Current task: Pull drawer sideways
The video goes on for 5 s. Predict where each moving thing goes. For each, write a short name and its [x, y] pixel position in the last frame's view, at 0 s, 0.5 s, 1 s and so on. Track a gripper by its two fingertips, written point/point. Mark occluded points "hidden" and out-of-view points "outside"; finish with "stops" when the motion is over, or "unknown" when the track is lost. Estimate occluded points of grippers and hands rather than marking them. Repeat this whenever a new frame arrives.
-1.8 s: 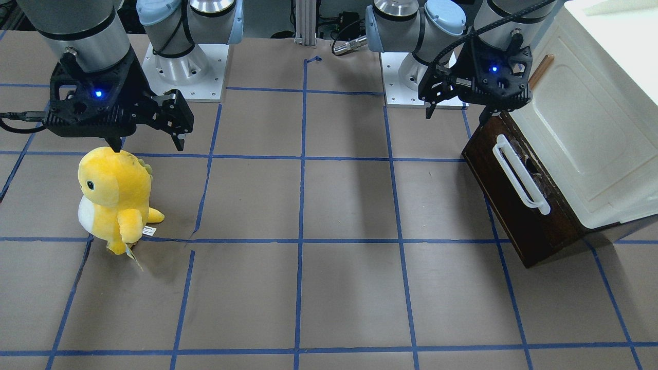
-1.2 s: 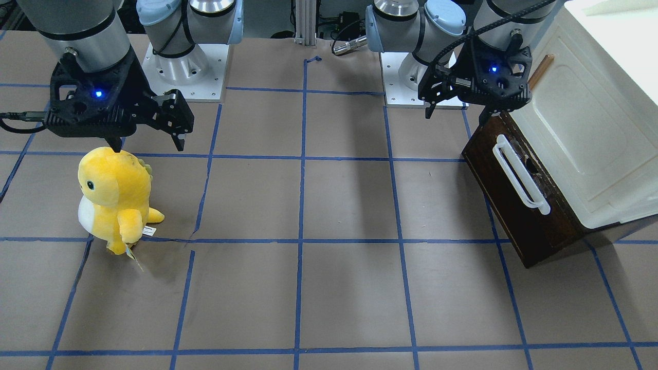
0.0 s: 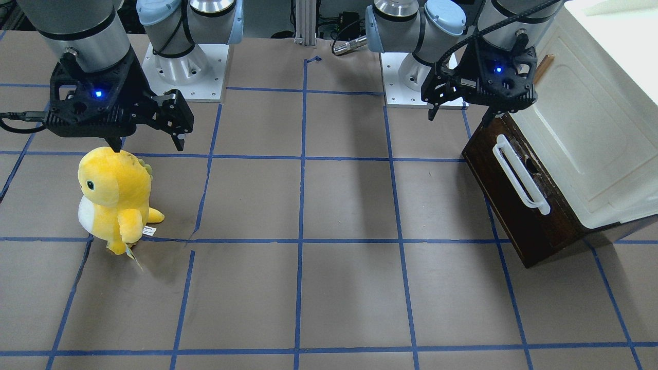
robot's left gripper: [481, 124]/[433, 118] [479, 126]/[431, 121] [479, 134]/[431, 131] [483, 145]/[435, 149] [492, 159]/[447, 171] [501, 167]/[460, 182] [509, 171]/[474, 189] [519, 173]/[489, 191] [522, 175]/[497, 189] stops

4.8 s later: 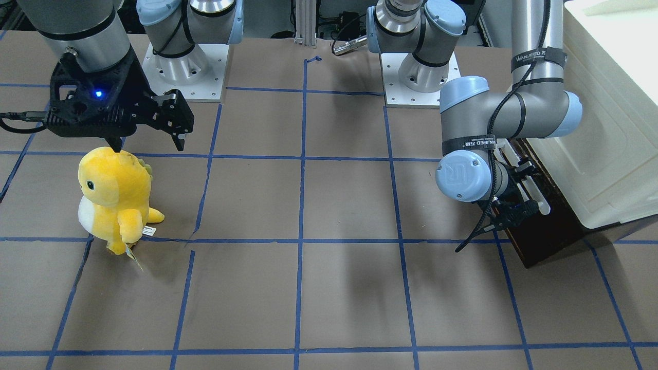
robot's left gripper: [521, 175]/[500, 187] [518, 177]/[498, 188] [518, 176]/[500, 187] [518, 176]/[501, 185] [518, 175]/[503, 183] [516, 175]/[507, 181] [515, 175]/[509, 179] [514, 176]/[507, 179] [512, 177]/[506, 181] [510, 178]/[504, 181] [504, 180]/[498, 184]

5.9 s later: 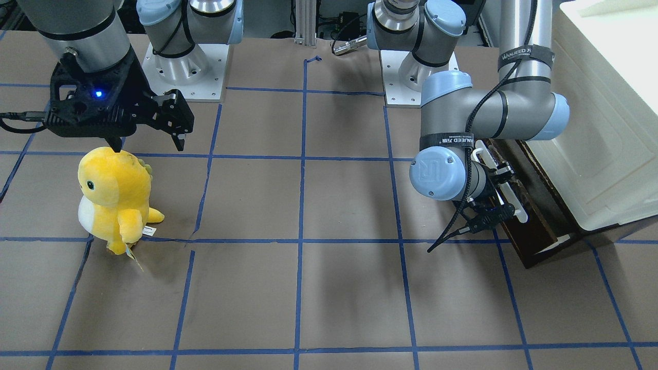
dark wooden drawer with white handle: [545, 179] [540, 180] [534, 182] [529, 184] [524, 185] [518, 186] [512, 188] [510, 189] stops
robot's left gripper: [495, 183]/[489, 187] [489, 185]/[483, 188] [486, 186]/[479, 189] [479, 186]/[473, 190] [474, 187]/[468, 190] [470, 188]/[464, 191] [462, 192]/[456, 195] [459, 191]/[450, 196] [468, 183]/[437, 199] [456, 174]/[415, 192] [465, 156]/[416, 167]

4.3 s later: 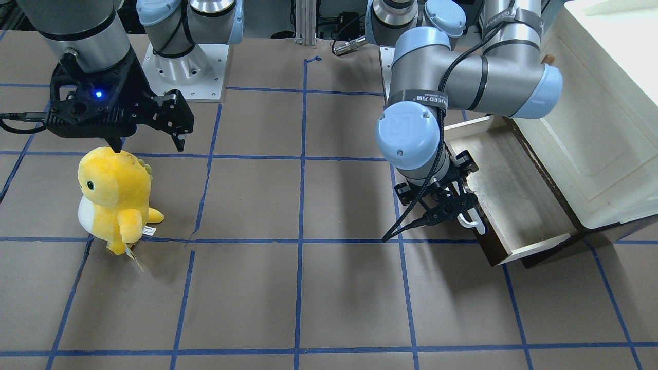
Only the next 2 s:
robot's left gripper: [462, 178]/[423, 197] [460, 166]/[413, 180] [477, 148]/[427, 153] [491, 137]/[438, 132] [492, 135]/[441, 129]

